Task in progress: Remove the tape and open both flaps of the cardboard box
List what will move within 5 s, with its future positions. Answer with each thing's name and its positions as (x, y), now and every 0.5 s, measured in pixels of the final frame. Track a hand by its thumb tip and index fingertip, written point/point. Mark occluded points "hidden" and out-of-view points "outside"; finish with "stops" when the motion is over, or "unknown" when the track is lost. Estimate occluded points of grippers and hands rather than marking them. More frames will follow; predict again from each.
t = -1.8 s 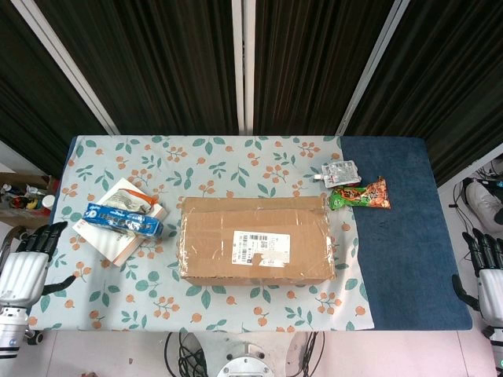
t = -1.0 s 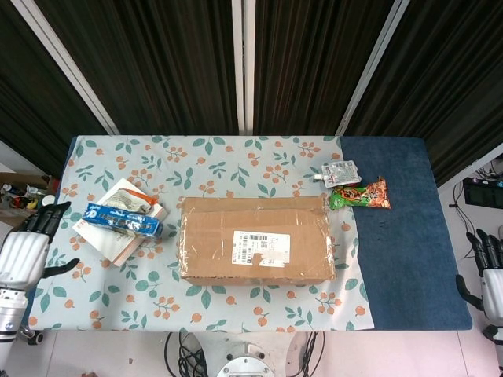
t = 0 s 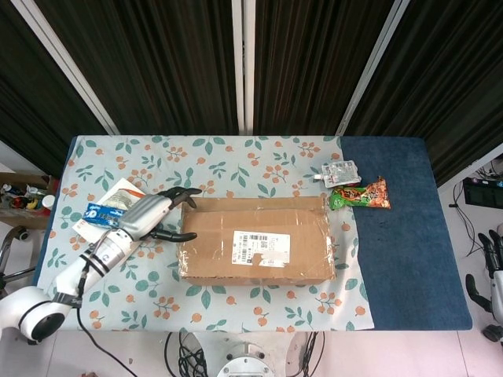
left robot hand: (196, 235)/(196, 207) (205, 240)/(200, 214) (207, 252)/(209, 215) (177, 276)/(189, 260) (154, 283)/(169, 260) (116, 274)/(112, 224) (69, 277)/(44, 232) (66, 279)/(41, 234) (64, 279)/(39, 235) (63, 278)/(37, 235) (61, 278)/(35, 235)
right robot hand: (468, 275)/(479, 233) (469, 273)/(480, 232) (468, 273)/(479, 232) (460, 272)/(471, 231) (441, 268)/(447, 226) (382, 268)/(372, 221) (315, 271)/(289, 218) (295, 265)/(267, 214) (290, 263)/(263, 215) (292, 232)/(267, 188) (300, 184)/(281, 143)

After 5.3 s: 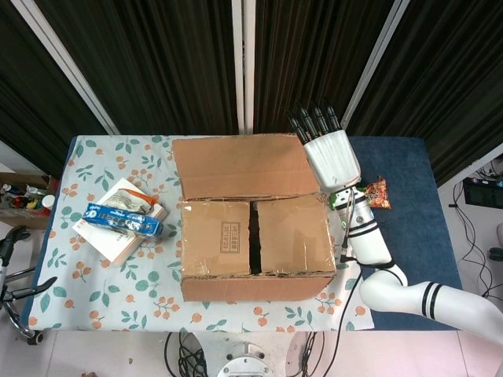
brown cardboard box: (257, 246) (257, 246) (257, 246) (257, 246) (258, 246) (262, 245) (270, 245) stops
left robot hand: (57, 278)/(30, 235) (61, 278)/(35, 233) (68, 280)/(46, 230) (64, 281)/(44, 228) (60, 282)/(40, 230) (60, 283)/(39, 231) (64, 282)/(43, 230) (66, 280)/(56, 227) (77, 277)/(68, 224) (77, 278)/(67, 224) (68, 279)/(56, 226)
right robot hand: (303, 153)/(289, 116) (286, 191)/(256, 163) (290, 249)/(281, 250) (284, 251)/(269, 249) (273, 251)/(255, 247) (276, 249)/(262, 245) (291, 240)/(277, 234) (338, 227)/(322, 223) (404, 219)/(383, 210) (379, 219)/(357, 190) (297, 226)/(275, 194)

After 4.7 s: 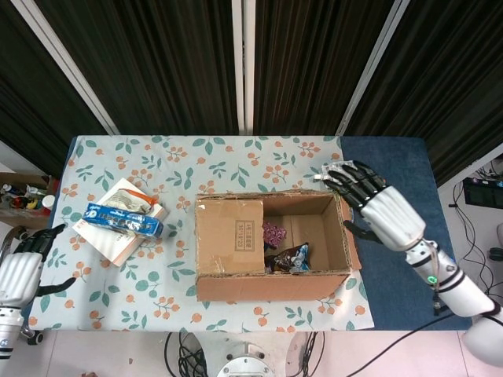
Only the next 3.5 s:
left robot hand: (75, 279)/(65, 225) (64, 279)/(49, 226) (58, 278)/(42, 226) (55, 278)/(38, 226) (51, 279)/(33, 227) (46, 281)/(28, 229) (45, 281)/(26, 229) (50, 279)/(31, 226)
right robot hand: (344, 222)/(323, 181) (265, 228)/(243, 203) (247, 231)/(217, 207) (230, 222)/(200, 191) (198, 220)/(162, 184) (179, 225)/(139, 188) (203, 220)/(165, 182) (331, 226)/(313, 179)

